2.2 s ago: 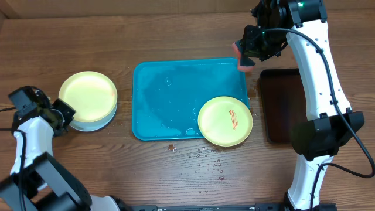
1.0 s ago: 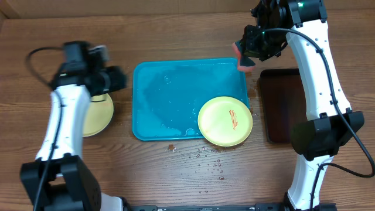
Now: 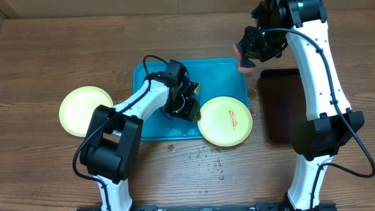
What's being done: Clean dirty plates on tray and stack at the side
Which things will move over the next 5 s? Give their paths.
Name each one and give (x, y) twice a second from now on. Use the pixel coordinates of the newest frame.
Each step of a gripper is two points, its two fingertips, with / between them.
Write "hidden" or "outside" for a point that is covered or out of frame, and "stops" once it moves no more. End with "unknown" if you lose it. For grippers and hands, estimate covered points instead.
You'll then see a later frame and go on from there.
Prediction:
yellow plate with red smear: (225, 121) (207, 120) (196, 110) (195, 107) (195, 107) (195, 106) (195, 105) (193, 103) (189, 99) (183, 95) (176, 92)
red and dark green sponge: (244, 59) (246, 61) (234, 64) (224, 82) (213, 95) (204, 102) (200, 109) (195, 110) (189, 96) (209, 82) (229, 67)
robot's left gripper: (189, 115)/(199, 118) (184, 112)/(187, 113) (160, 87)/(169, 88) (168, 109)/(176, 109) (172, 105)/(172, 105) (170, 106)/(170, 106) (171, 106)/(171, 106) (170, 106)/(170, 106) (167, 105)/(167, 105) (167, 104)/(167, 104) (151, 93)/(152, 93)
robot's right gripper: (246, 56)/(246, 56) (248, 58)/(248, 58) (237, 60)/(237, 60) (224, 80)/(224, 80) (214, 88)/(214, 88) (211, 100)/(211, 100) (190, 109)/(190, 109) (210, 104)/(211, 104) (189, 95)/(189, 95) (200, 109)/(200, 109) (223, 74)/(223, 74)

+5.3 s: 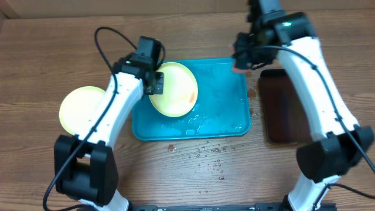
yellow plate with red smear: (173, 90) (168, 84) (159, 72) (166, 75) (175, 79) (170, 78) (142, 77) (108, 87) (85, 99) (87, 108) (86, 111)
red and dark green sponge: (240, 59) (260, 58) (270, 62) (288, 77) (292, 93) (285, 103) stops
robot's left gripper: (149, 86)/(149, 86) (150, 77)/(150, 77) (147, 68)/(147, 68) (154, 72)/(154, 72) (161, 82)/(161, 82) (147, 77)/(147, 77) (114, 82)/(114, 82) (74, 96)/(74, 96) (60, 114)/(60, 114) (64, 128)/(71, 122) (68, 120)/(79, 112)
robot's right gripper: (245, 56)/(245, 56) (262, 55)/(262, 55) (274, 58)/(274, 58) (300, 70)/(300, 70) (294, 93)/(294, 93) (286, 100)/(290, 101) (281, 84)/(304, 88) (272, 67)/(300, 73) stops

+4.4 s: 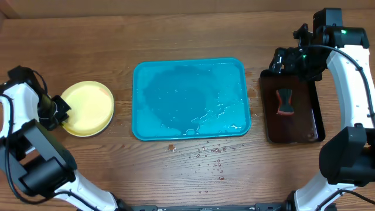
robot's left gripper: (64, 125)/(68, 122) (68, 124)/(77, 116) (65, 77)/(93, 65) (70, 75)/(99, 64) stops
robot's right gripper: (270, 68)/(298, 75) (270, 68)/(298, 75) (275, 66)/(305, 72) (293, 87)/(330, 90) (298, 102)/(337, 104) (315, 86)/(361, 87) (305, 93)/(347, 91) (286, 111)/(322, 109) (280, 116)/(312, 115) (275, 118)/(306, 116) (275, 118)/(306, 116)

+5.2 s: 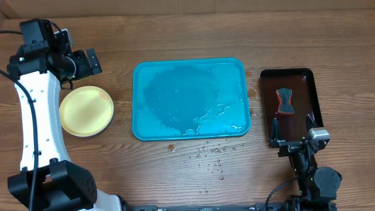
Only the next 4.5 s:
robot's left gripper: (70, 75)/(99, 64) (64, 55)/(98, 48) (89, 82)/(124, 85) (104, 116)/(137, 119) (105, 122)/(137, 126) stops

